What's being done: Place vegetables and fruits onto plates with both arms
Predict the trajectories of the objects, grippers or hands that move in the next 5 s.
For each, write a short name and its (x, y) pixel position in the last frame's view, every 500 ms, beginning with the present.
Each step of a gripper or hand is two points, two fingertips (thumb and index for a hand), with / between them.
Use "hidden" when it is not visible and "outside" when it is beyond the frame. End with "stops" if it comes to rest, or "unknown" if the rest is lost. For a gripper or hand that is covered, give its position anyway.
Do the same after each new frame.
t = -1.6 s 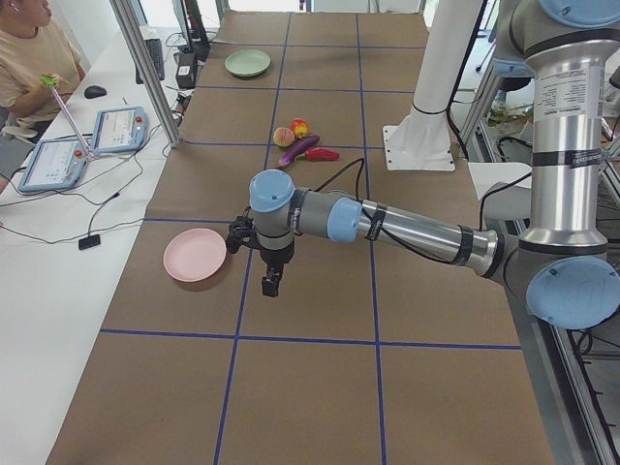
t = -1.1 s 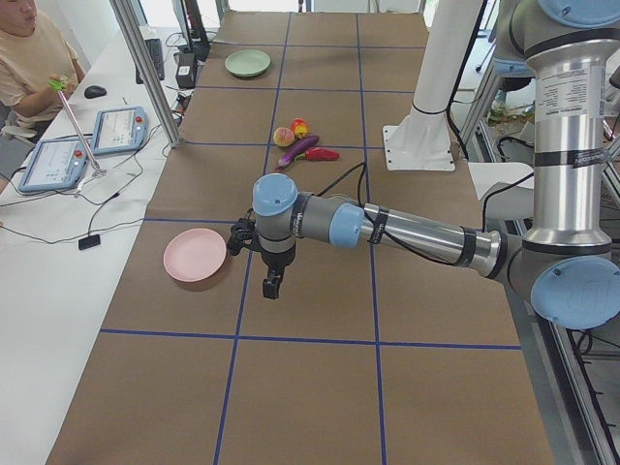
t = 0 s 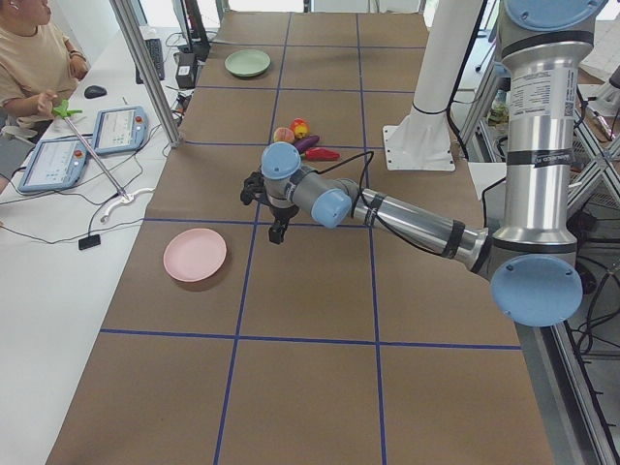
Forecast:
red chili pepper: (319, 155) (319, 155) (319, 155) (319, 155) (316, 156) (293, 169) (271, 182) (242, 209) (214, 236) (190, 259) (190, 259)
hand on the left: (54, 94)/(59, 101) (69, 92)/(76, 98) (84, 89)/(92, 95) (97, 87)/(106, 93) stops
hand on the right: (76, 74)/(81, 78) (84, 72)/(90, 77) (93, 70)/(99, 75) (101, 68)/(107, 74) stops
robot's left gripper: (280, 238)/(292, 212) (297, 193)/(306, 172) (316, 157)/(322, 140) (314, 155)/(318, 140) (313, 160)/(317, 146) (305, 154)/(306, 148) (266, 185)/(266, 178) (206, 239)/(203, 232) (187, 267)/(183, 259) (172, 257)/(162, 238) (172, 240)/(163, 219)
robot's right gripper: (305, 13)/(305, 8) (305, 14)/(304, 8) (306, 15)/(305, 10) (307, 16)/(305, 11) (307, 16)/(306, 11) (307, 17)/(306, 12) (307, 20)/(306, 15) (304, 24)/(302, 19) (293, 36)/(293, 31) (291, 68)/(294, 62) (293, 106)/(298, 98)

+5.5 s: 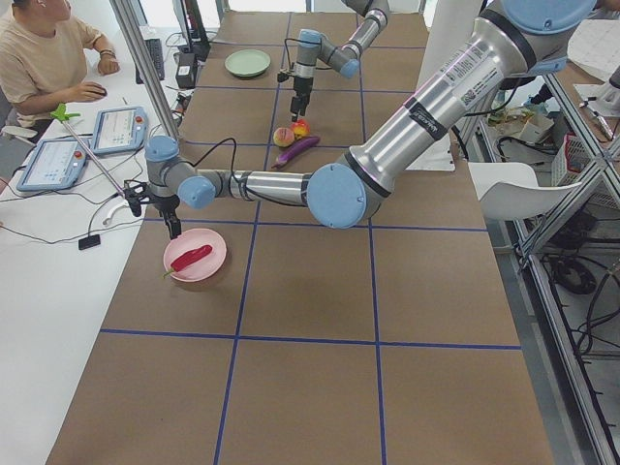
purple eggplant: (297, 150) (297, 150) (297, 150) (297, 150) (297, 150) (297, 150) (297, 150) (297, 150) (296, 149) (288, 144) (281, 140)
red-yellow pomegranate: (299, 128) (299, 128) (299, 128) (299, 128) (289, 115) (277, 98) (253, 69) (250, 59) (248, 51) (250, 54) (252, 56)
hand on the right: (101, 69)/(107, 75) (101, 69)/(107, 75) (101, 69)/(107, 75) (101, 69)/(107, 75) (101, 69)/(107, 75) (101, 69)/(107, 75) (101, 69)/(107, 74) (98, 60)/(105, 64) (94, 50)/(101, 52) (84, 32)/(88, 30) (75, 15)/(75, 9)
robot's left gripper: (173, 238)/(164, 217) (174, 236)/(164, 216) (175, 235)/(166, 214) (177, 233)/(168, 213) (182, 220)/(173, 200) (226, 182)/(212, 165) (271, 163)/(253, 152) (292, 161)/(274, 152) (297, 163)/(281, 155) (290, 154)/(283, 151) (278, 146)/(272, 141)
robot's right gripper: (294, 122)/(301, 116) (295, 125)/(303, 119) (296, 127)/(303, 121) (297, 129)/(304, 123) (294, 126)/(301, 121) (272, 99)/(280, 96) (251, 72)/(257, 66) (245, 56)/(250, 48) (246, 54)/(250, 46) (249, 56)/(253, 47) (251, 59)/(256, 48)

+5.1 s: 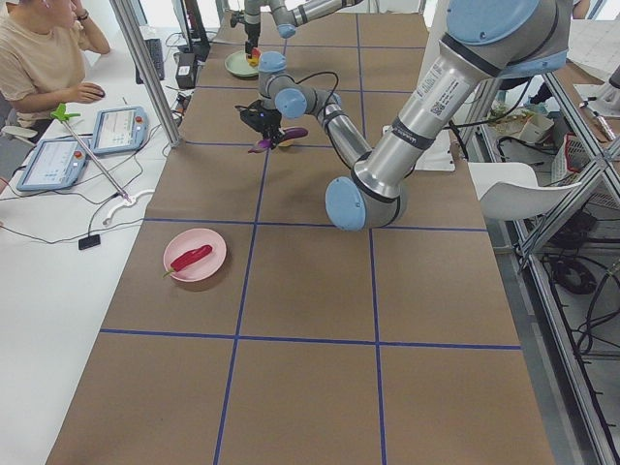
purple eggplant: (279, 139) (222, 181) (200, 211) (184, 235) (181, 236) (179, 239) (178, 244) (177, 249) stops
hand on the right: (73, 11)/(72, 3) (71, 12)/(68, 5) outside outside outside outside outside (105, 65)/(115, 70) (105, 67)/(114, 72) (105, 69)/(112, 74) (105, 71)/(110, 77)
robot's left gripper: (270, 150)/(264, 145) (217, 188)/(211, 183) (184, 231)/(177, 225) (174, 245)/(168, 239) (171, 246)/(166, 240) (174, 247)/(164, 235) (178, 246)/(164, 228) (174, 241)/(162, 222) (178, 230)/(168, 211) (199, 224)/(191, 201) (209, 215)/(201, 193)
robot's right gripper: (250, 59)/(255, 48) (252, 64)/(257, 55) (257, 70)/(263, 62) (259, 71)/(265, 63) (260, 71)/(266, 64) (262, 74)/(268, 67) (265, 80)/(271, 72) (275, 97)/(283, 90) (281, 114)/(289, 108) (282, 123)/(290, 116) (280, 133)/(288, 124)

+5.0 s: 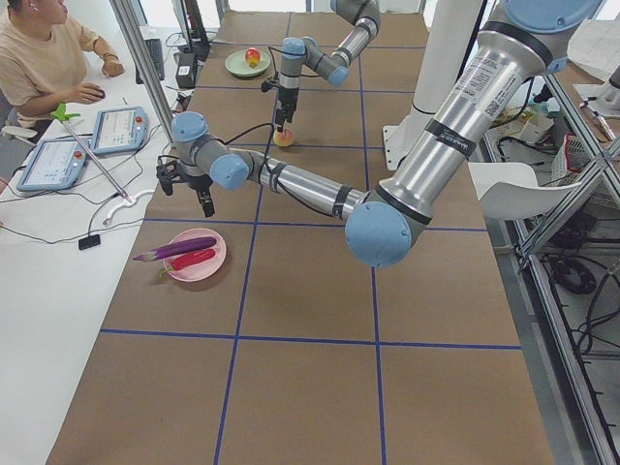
yellow-pink peach: (283, 137) (283, 137) (283, 137) (283, 137) (282, 136) (276, 128) (256, 98) (235, 68) stops
robot's left gripper: (208, 215)/(201, 193) (210, 215)/(202, 192) (208, 216)/(200, 194) (210, 220)/(202, 198) (211, 219)/(202, 197) (220, 215)/(211, 193) (239, 208)/(231, 185) (251, 205)/(243, 182) (253, 205)/(245, 182) (254, 204)/(247, 182) (262, 200)/(255, 177)
robot's right gripper: (280, 132)/(288, 123) (279, 138)/(288, 128) (278, 141)/(287, 131) (279, 142)/(289, 133) (280, 143)/(288, 135) (270, 134)/(278, 126) (242, 97)/(249, 89) (230, 74)/(237, 64) (229, 64)/(237, 54) (231, 67)/(239, 56) (234, 61)/(242, 51)

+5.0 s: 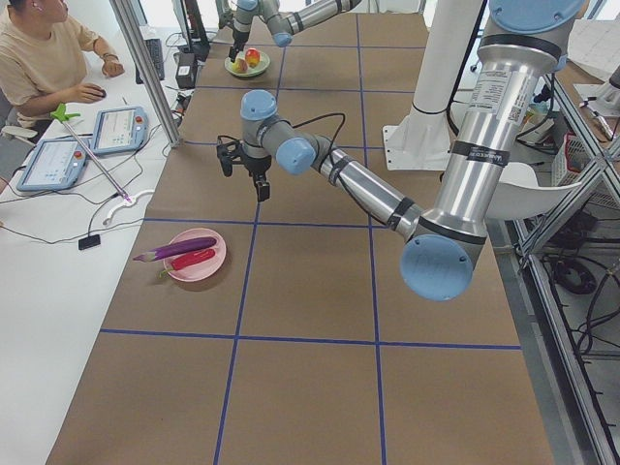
robot's left gripper: (260, 200)/(253, 177) (287, 211)/(285, 186) (302, 239)/(307, 213) (301, 280)/(307, 250) (297, 301)/(302, 268) (292, 305)/(295, 272) (288, 316)/(290, 283) (288, 326)/(291, 294) (292, 326)/(294, 293) (293, 334)/(298, 301) (290, 335)/(294, 302)
robot's right gripper: (233, 63)/(241, 52) (251, 43)/(256, 34) (269, 21)/(271, 14) (292, 10)/(293, 4) (305, 13)/(305, 6) (306, 16)/(306, 9) (307, 20)/(307, 13) (309, 23)/(307, 16) (310, 20)/(308, 12) (310, 17)/(307, 10) (312, 15)/(310, 8)

